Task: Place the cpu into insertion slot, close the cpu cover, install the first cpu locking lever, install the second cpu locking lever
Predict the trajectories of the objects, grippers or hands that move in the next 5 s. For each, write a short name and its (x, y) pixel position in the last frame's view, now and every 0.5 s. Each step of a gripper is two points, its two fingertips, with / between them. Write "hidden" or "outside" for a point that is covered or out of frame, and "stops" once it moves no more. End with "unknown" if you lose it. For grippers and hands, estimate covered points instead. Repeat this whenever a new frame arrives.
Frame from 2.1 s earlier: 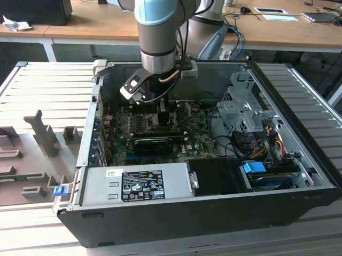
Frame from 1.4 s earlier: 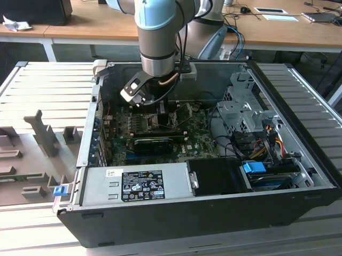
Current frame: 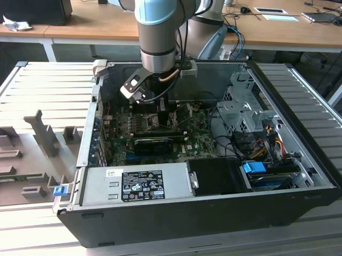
gripper: (164, 130)/(163, 118) (164, 123)/(164, 123) (164, 121)/(164, 121) (166, 121)/(166, 121) (167, 121)/(167, 121) (167, 120)/(167, 120) stops

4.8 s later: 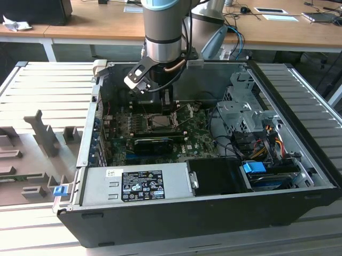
gripper: (167, 118)/(167, 118) (168, 117)/(168, 117) (168, 116)/(168, 116) (168, 115)/(168, 115) (168, 114)/(168, 114) (169, 114)/(169, 114) (169, 113)/(169, 113) (170, 113)/(170, 112) (171, 111)/(171, 110) (172, 109)/(172, 109) (173, 108)/(173, 108)

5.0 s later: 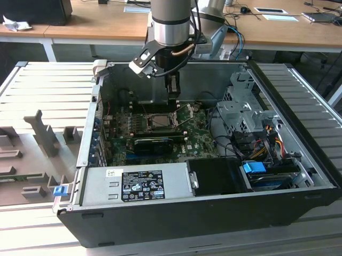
gripper: (173, 108)/(173, 108) (175, 106)/(175, 106) (176, 105)/(176, 105) (179, 105)/(179, 105) (185, 104)/(185, 104) (189, 104)/(189, 104) (189, 105)/(189, 105) (189, 106)/(189, 106) (190, 107)/(190, 106) (193, 107)/(193, 107) (197, 109)/(197, 109)

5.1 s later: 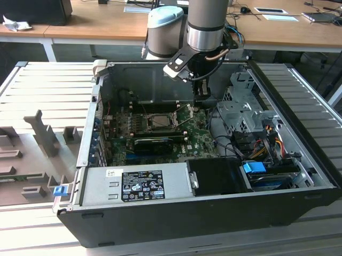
gripper: (198, 109)/(198, 109) (200, 110)/(199, 110) (200, 111)/(200, 111) (201, 112)/(201, 112) (200, 114)/(200, 114) (198, 114)/(198, 114) (196, 114)/(196, 113) (195, 114)/(195, 113) (194, 114)/(194, 113) stops

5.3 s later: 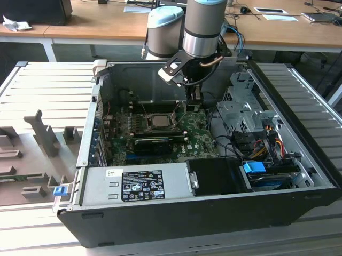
metal CPU socket cover: (180, 113) (178, 112) (177, 112) (172, 115) (168, 118) (164, 120) stops
gripper: (191, 114)/(191, 114) (190, 114)/(190, 114) (187, 114)/(187, 114) (183, 114)/(183, 114) (177, 115)/(177, 115) (174, 118)/(174, 118) (164, 119)/(164, 119) stops

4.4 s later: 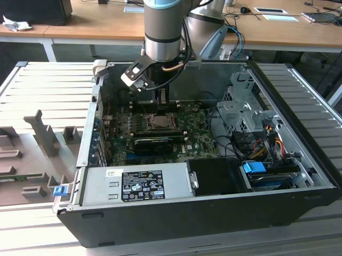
gripper: (162, 118)/(162, 118) (162, 117)/(162, 117) (162, 116)/(162, 116) (162, 115)/(162, 115) (162, 115)/(162, 114) (162, 114)/(162, 114) (162, 112)/(162, 112) (162, 108)/(162, 108) stops

